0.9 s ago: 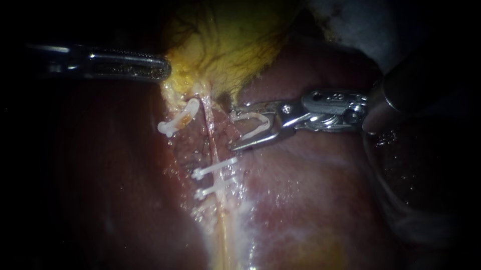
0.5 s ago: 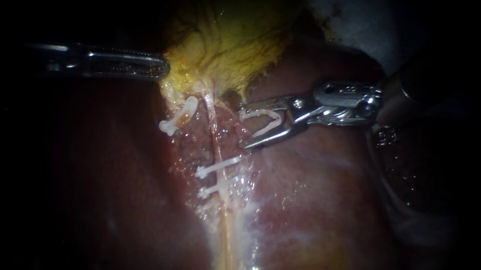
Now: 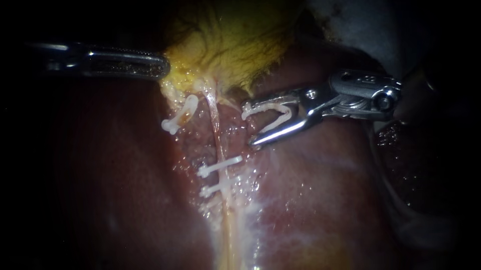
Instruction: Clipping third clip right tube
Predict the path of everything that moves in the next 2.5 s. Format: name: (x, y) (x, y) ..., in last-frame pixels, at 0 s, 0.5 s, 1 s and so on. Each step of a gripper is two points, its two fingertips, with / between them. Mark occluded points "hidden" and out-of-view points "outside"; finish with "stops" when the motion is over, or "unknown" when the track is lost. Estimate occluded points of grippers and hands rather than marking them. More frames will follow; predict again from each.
white surgical clip: (268, 119) (252, 125) (232, 126) (223, 123) (216, 119) (213, 117)
right gripper: (243, 105)/(250, 144) (228, 116)/(234, 151) (208, 119)/(214, 148) (197, 119)/(202, 143) (188, 118)/(193, 137) (183, 117)/(188, 133)

